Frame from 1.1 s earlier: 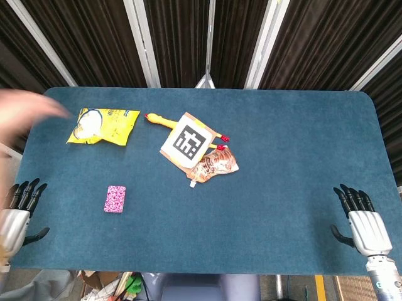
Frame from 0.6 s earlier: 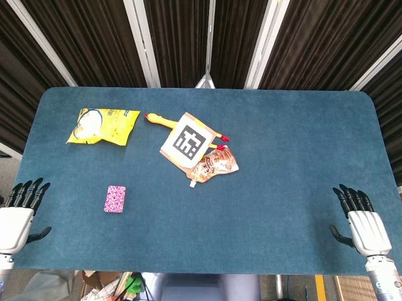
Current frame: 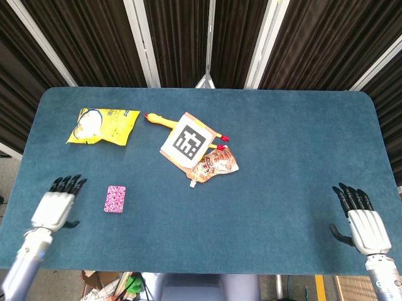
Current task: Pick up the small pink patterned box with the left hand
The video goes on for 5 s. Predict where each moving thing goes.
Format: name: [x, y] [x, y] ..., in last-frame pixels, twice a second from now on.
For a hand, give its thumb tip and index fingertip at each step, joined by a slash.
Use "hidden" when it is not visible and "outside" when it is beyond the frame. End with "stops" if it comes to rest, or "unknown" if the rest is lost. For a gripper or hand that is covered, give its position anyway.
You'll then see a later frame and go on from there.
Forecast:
pink patterned card stack: [115, 199] [115, 199] [115, 199] [119, 198] [131, 196] [144, 199] [147, 201] [146, 198] [144, 193] [133, 198] [148, 220]
left robot hand: [79, 222]/[86, 179] [98, 218]/[106, 179] [109, 214]/[117, 180] [114, 214]/[121, 182] [126, 211]/[134, 179] [138, 214]/[148, 183] [142, 215]/[151, 184] [140, 213]/[150, 180] [136, 209]/[146, 176] [124, 213]/[135, 181] [138, 233]/[156, 203]

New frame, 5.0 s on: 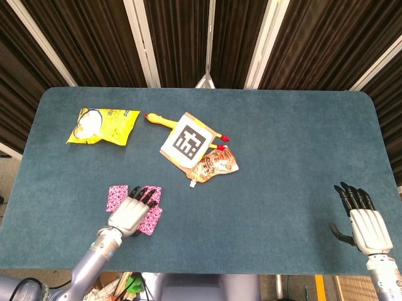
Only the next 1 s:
pink patterned card stack: [148, 220] [158, 230] [163, 228]
left robot hand: [138, 233]/[156, 203] [146, 242]/[166, 214] [148, 242]/[172, 210]

